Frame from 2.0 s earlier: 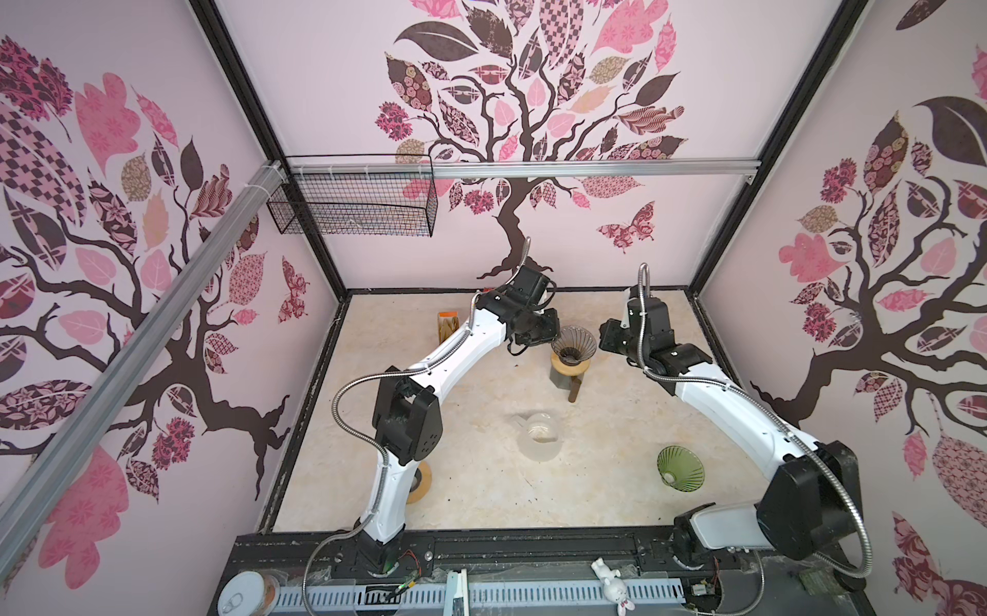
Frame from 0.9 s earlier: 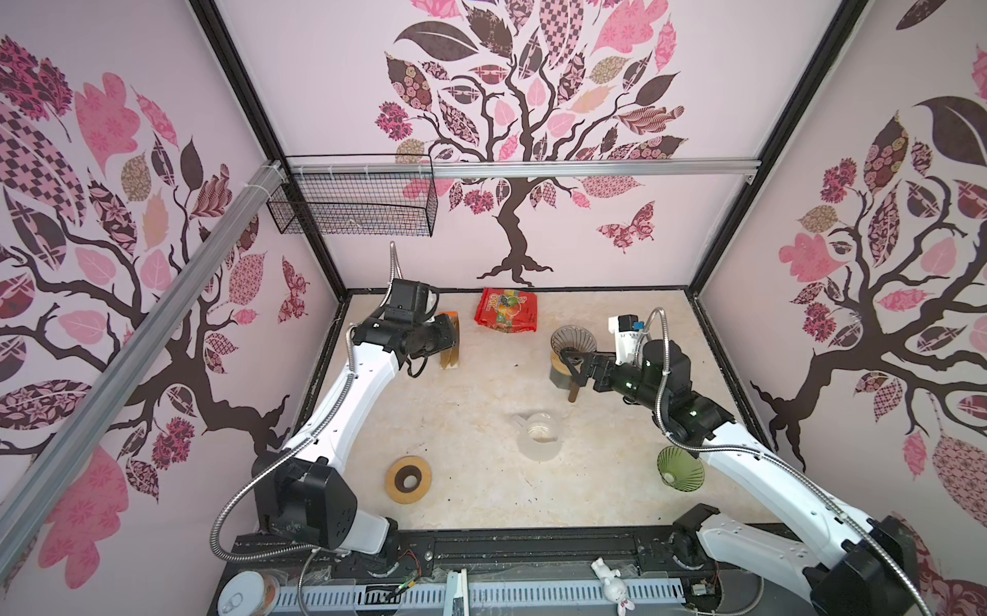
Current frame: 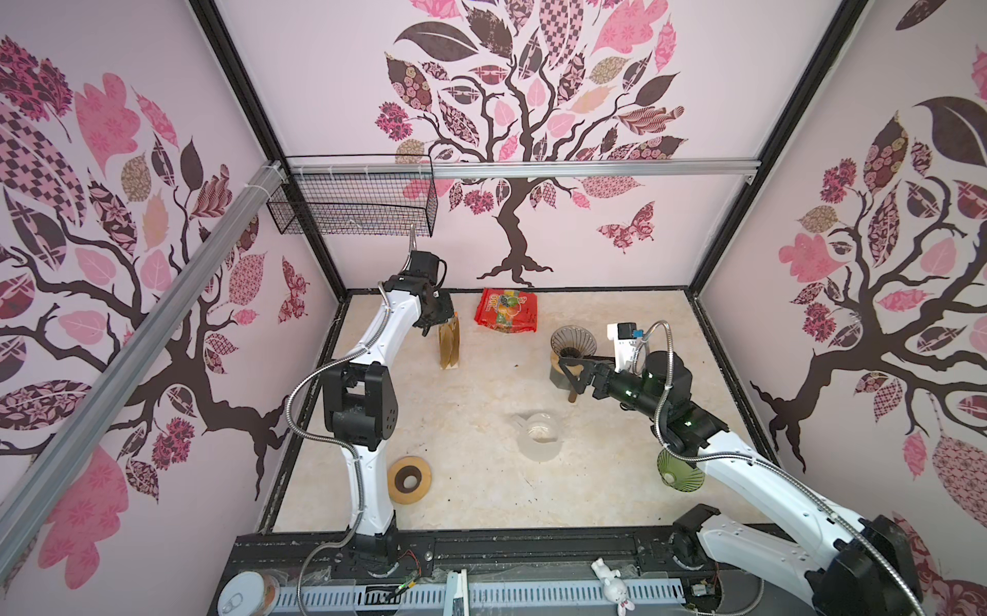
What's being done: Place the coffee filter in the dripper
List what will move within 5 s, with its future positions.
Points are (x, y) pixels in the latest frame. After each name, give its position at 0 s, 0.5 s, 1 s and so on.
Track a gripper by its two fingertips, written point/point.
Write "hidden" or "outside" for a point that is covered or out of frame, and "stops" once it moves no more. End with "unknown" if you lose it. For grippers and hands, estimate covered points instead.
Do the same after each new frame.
brown paper coffee filter: (450, 339) (450, 339) (450, 339) (450, 339) (451, 341) (452, 342) (452, 339) (454, 333) (475, 329) (515, 332) (555, 335)
left gripper: (453, 320)/(444, 316) (455, 323)/(445, 320) (456, 328)/(447, 325) (455, 329)/(449, 329) (455, 328)/(450, 328) (455, 326)/(450, 326) (453, 323)/(448, 323) (452, 320)/(447, 319) (470, 317)/(467, 314) (508, 317)/(506, 314) (546, 317)/(544, 314)
right gripper: (574, 387)/(558, 362) (572, 388)/(557, 362) (572, 388)/(557, 362) (572, 388)/(557, 362) (572, 388)/(557, 362) (572, 388)/(557, 362) (572, 388)/(557, 362) (575, 386)/(560, 362) (580, 377)/(567, 353) (581, 370)/(572, 345) (583, 362)/(577, 337)

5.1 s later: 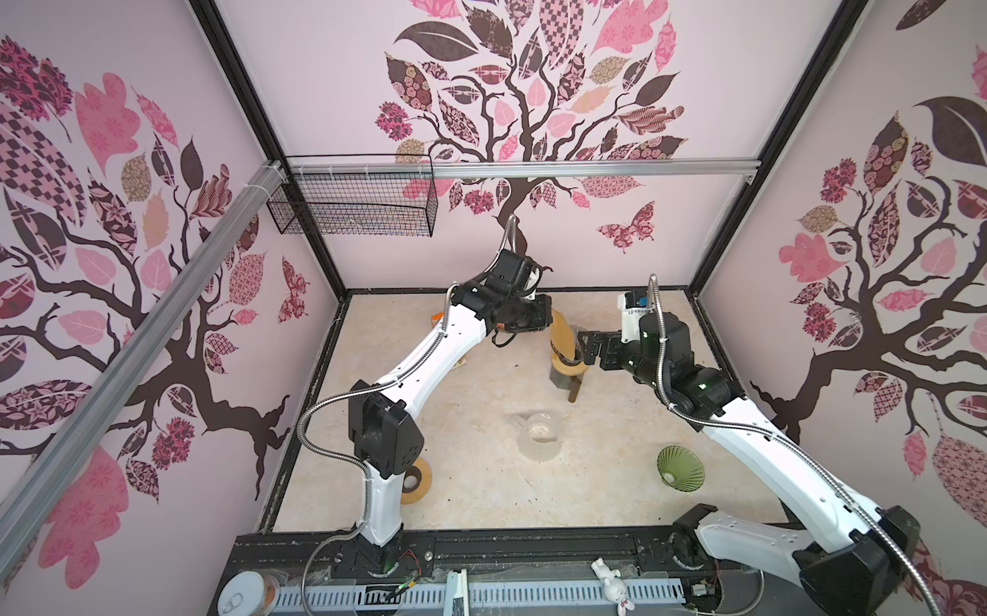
left gripper: (554, 317)/(552, 314) (556, 321)/(555, 318) (559, 325)/(558, 322) (560, 327)/(558, 324) (560, 331)/(558, 328) (561, 333)/(559, 330) (561, 337)/(559, 334) (560, 340)/(558, 337) (560, 340)/(558, 337) (563, 342)/(561, 333) (566, 328)/(564, 314)

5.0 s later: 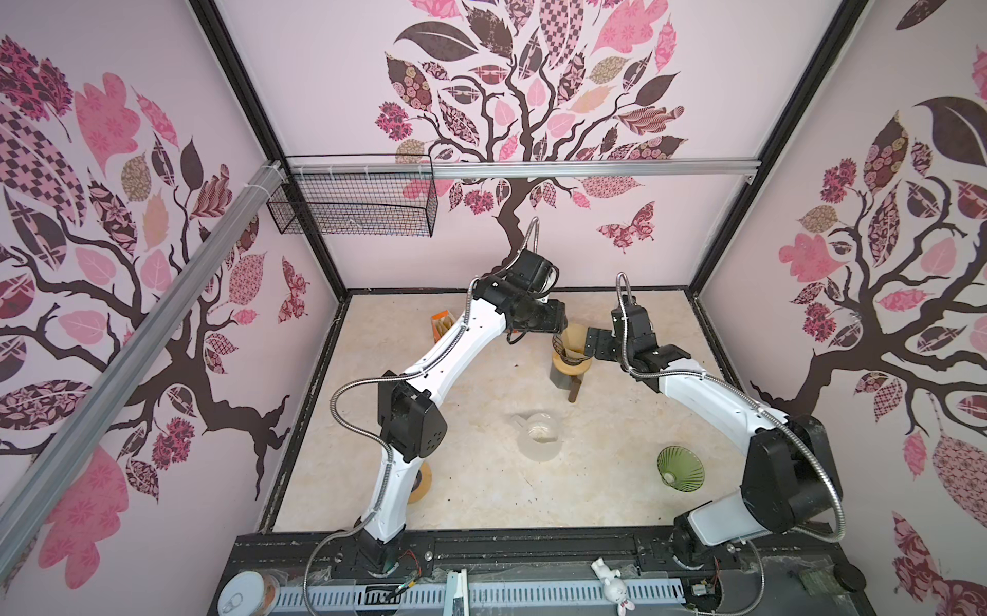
left gripper: (566, 328)/(564, 314) (564, 334)/(563, 325) (560, 339)/(560, 333) (560, 342)/(560, 335) (561, 343)/(561, 336) stops

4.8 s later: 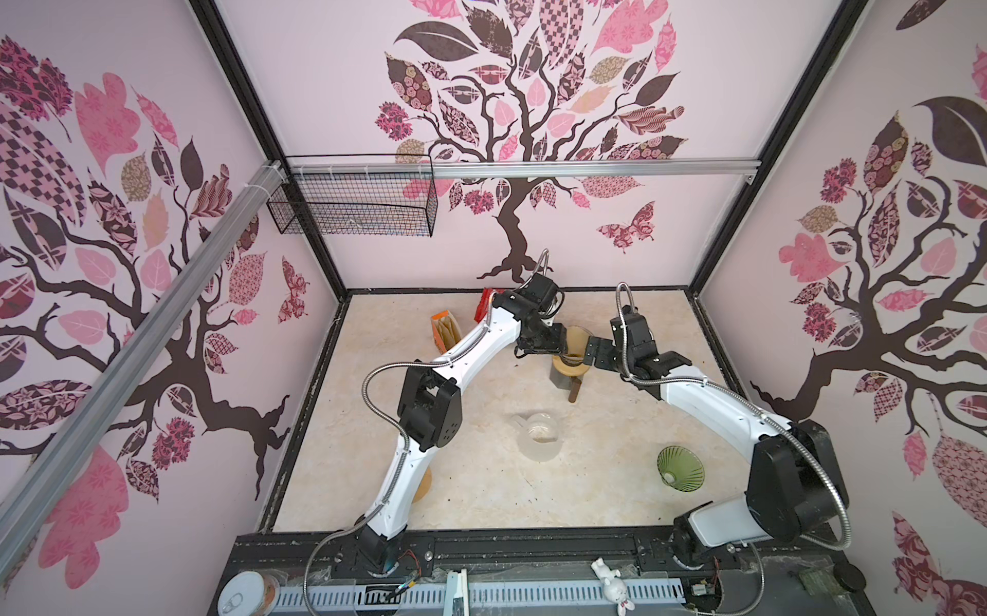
left gripper: (566, 348)/(564, 342) (566, 348)/(564, 342) (572, 337)/(569, 330) (567, 335)/(564, 326) (558, 333)/(555, 322) (530, 340)/(529, 325) (494, 371)/(500, 353) stops
right gripper: (583, 357)/(585, 348) (583, 357)/(585, 348) (583, 357)/(585, 348) (584, 355)/(586, 343) (588, 351)/(590, 334) (598, 355)/(600, 334) (600, 392)/(598, 370) (587, 412)/(582, 391) (579, 407)/(574, 390) (571, 399)/(575, 387) (569, 392)/(575, 383)

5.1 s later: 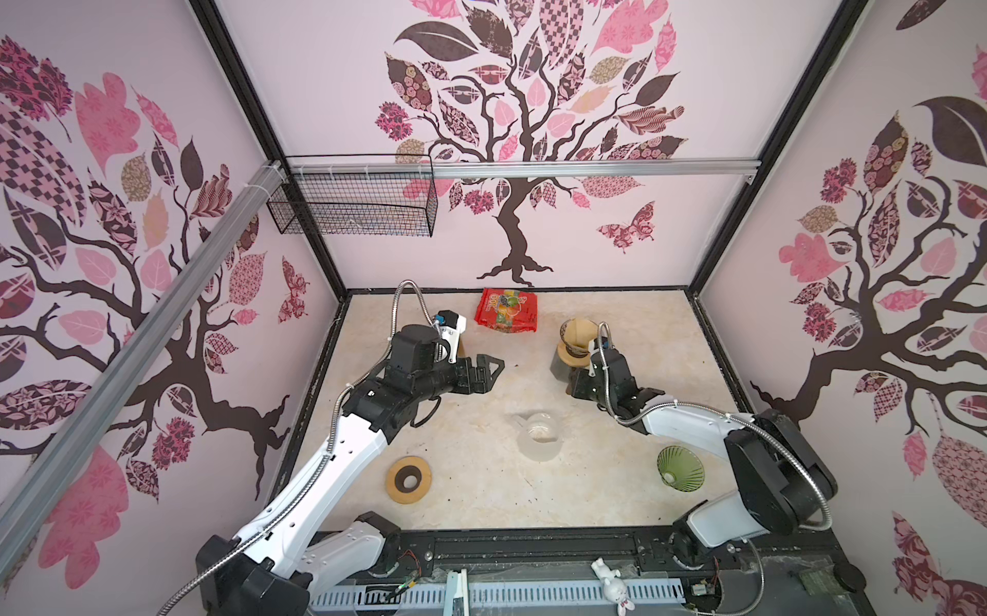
clear glass server: (540, 434) (540, 434) (540, 434) (540, 434) (540, 434) (540, 434) (539, 433) (536, 430) (533, 428) (522, 410) (513, 395)
left gripper: (495, 377)/(501, 360) (495, 377)/(501, 360) (494, 377)/(500, 359) (493, 377)/(500, 359) (496, 386)/(502, 367) (502, 407)/(510, 387) (510, 430)/(515, 410) (517, 434)/(519, 415) (523, 437)/(523, 420) (518, 424)/(515, 408) (504, 411)/(501, 394)
right gripper: (569, 390)/(575, 382) (567, 380)/(573, 374) (566, 375)/(572, 369) (565, 374)/(572, 367) (568, 373)/(573, 356) (581, 373)/(580, 350) (582, 398)/(578, 375) (569, 411)/(567, 390) (556, 424)/(555, 404) (540, 416)/(540, 398) (541, 406)/(539, 387)

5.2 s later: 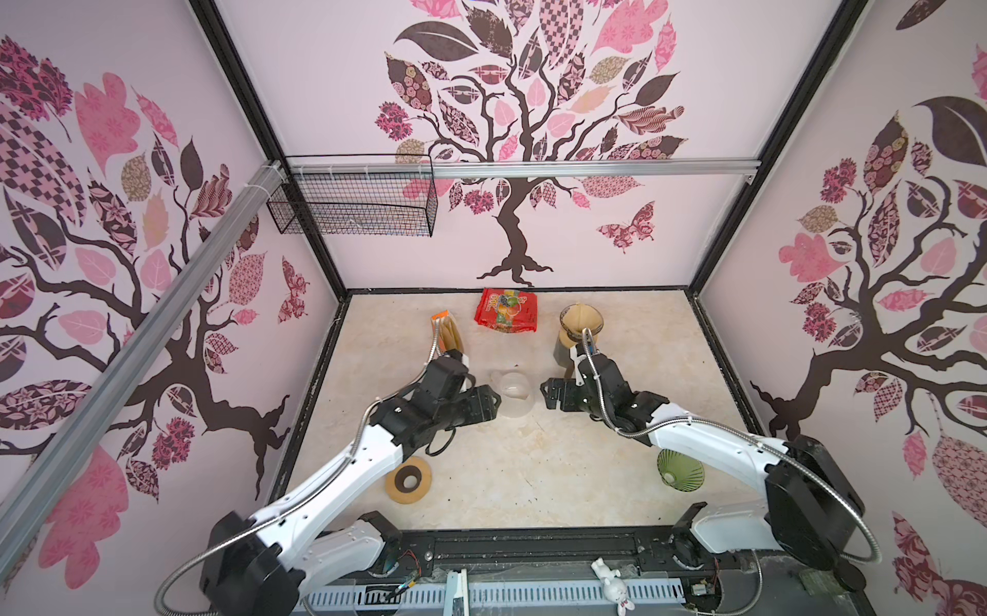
wooden ring holder: (409, 479) (409, 479) (409, 479) (410, 475) (424, 447) (434, 428) (433, 431) (433, 430) (432, 427) (434, 422) (435, 417)
left gripper: (498, 410)/(495, 391) (464, 440)/(464, 419) (430, 470)/(433, 446) (416, 481)/(426, 455) (429, 452)/(437, 428) (432, 437)/(437, 415) (423, 446)/(428, 428) (423, 445)/(430, 431) (423, 441)/(430, 429) (423, 435)/(429, 424) (423, 428)/(429, 417)
right gripper: (546, 405)/(543, 385) (561, 392)/(552, 371) (577, 378)/(562, 357) (584, 368)/(567, 346) (584, 367)/(566, 346) (582, 367)/(564, 346) (581, 368)/(562, 348) (579, 369)/(561, 349) (578, 368)/(560, 348) (579, 371)/(560, 350) (581, 383)/(563, 362)

